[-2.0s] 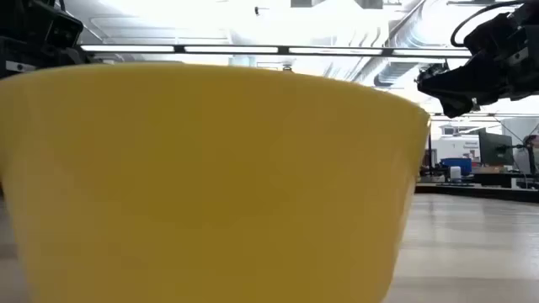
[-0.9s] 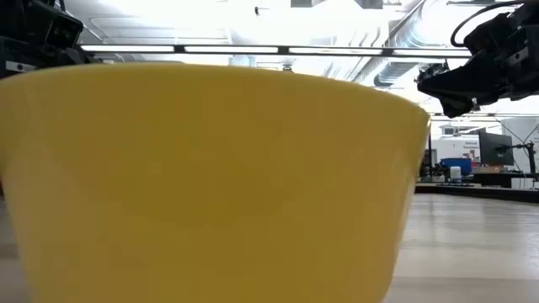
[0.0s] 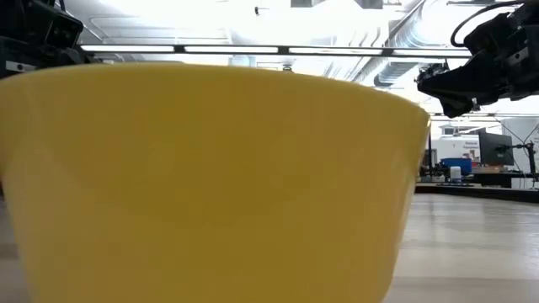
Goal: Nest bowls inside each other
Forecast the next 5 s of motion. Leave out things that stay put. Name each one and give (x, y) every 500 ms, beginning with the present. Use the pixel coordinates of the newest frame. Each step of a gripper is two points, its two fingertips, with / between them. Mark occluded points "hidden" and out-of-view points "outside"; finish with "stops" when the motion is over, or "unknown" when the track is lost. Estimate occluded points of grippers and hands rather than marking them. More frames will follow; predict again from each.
robot's left gripper: (123, 80)/(121, 79) (123, 80)/(121, 79) (123, 80)/(121, 79) (123, 80)/(121, 79) (122, 73)/(120, 72) (127, 81)/(126, 80) (164, 87)/(163, 87) (189, 96)/(189, 96) (206, 106)/(205, 106) (227, 128)/(226, 129) (230, 130)/(229, 130)

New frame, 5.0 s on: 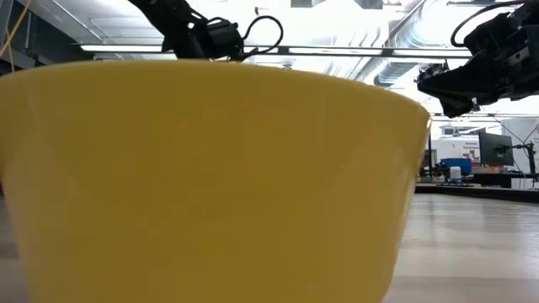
robot's left gripper: (230, 130)/(229, 130) (234, 124)/(233, 124) (236, 144)/(235, 144) (240, 143)/(240, 143) (234, 145)/(233, 145) (229, 146)/(228, 146) (231, 149)/(230, 149) (235, 152)/(233, 152) (238, 151)/(231, 152) (247, 153)/(239, 155) (248, 165)/(239, 167)

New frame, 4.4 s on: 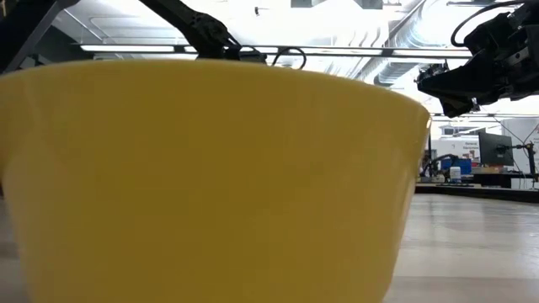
robot's left gripper: (247, 149)/(238, 151) (246, 165)/(238, 168) (252, 164)/(243, 166) (251, 164)/(242, 167) (251, 164)/(243, 167) (253, 175)/(245, 178) (252, 172)/(244, 175) (249, 173)/(247, 174) (247, 173)/(247, 173) stops

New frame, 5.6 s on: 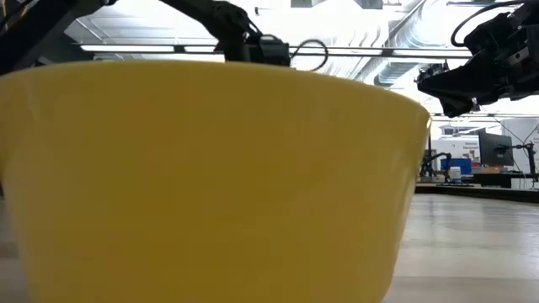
robot's left gripper: (250, 139)/(250, 139) (232, 109)/(232, 109) (222, 89)/(222, 89) (197, 105)/(197, 105) (179, 112)/(179, 112) (191, 117)/(191, 117) (193, 134)/(193, 134) (194, 143)/(192, 143) (194, 142)/(191, 142) (201, 152)/(199, 152) (205, 154)/(194, 154)

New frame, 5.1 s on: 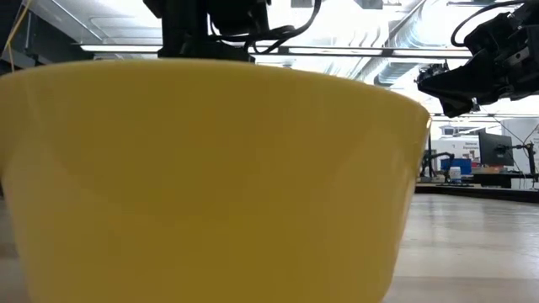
robot's left gripper: (206, 154)/(193, 154) (206, 152)/(193, 152) (201, 136)/(188, 136) (233, 121)/(224, 121) (244, 121)/(237, 121) (237, 126)/(230, 128) (239, 138)/(230, 140) (237, 142)/(227, 144) (232, 155)/(221, 157) stops

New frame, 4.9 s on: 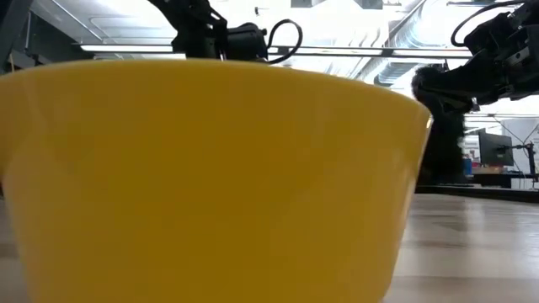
robot's left gripper: (234, 153)/(223, 156) (238, 137)/(227, 140) (236, 149)/(226, 151) (237, 156)/(226, 157) (238, 165)/(227, 167) (241, 176)/(232, 178) (237, 176)/(236, 176) (238, 171)/(237, 171) (243, 169)/(243, 169) (245, 148)/(244, 148) (229, 119)/(229, 119)

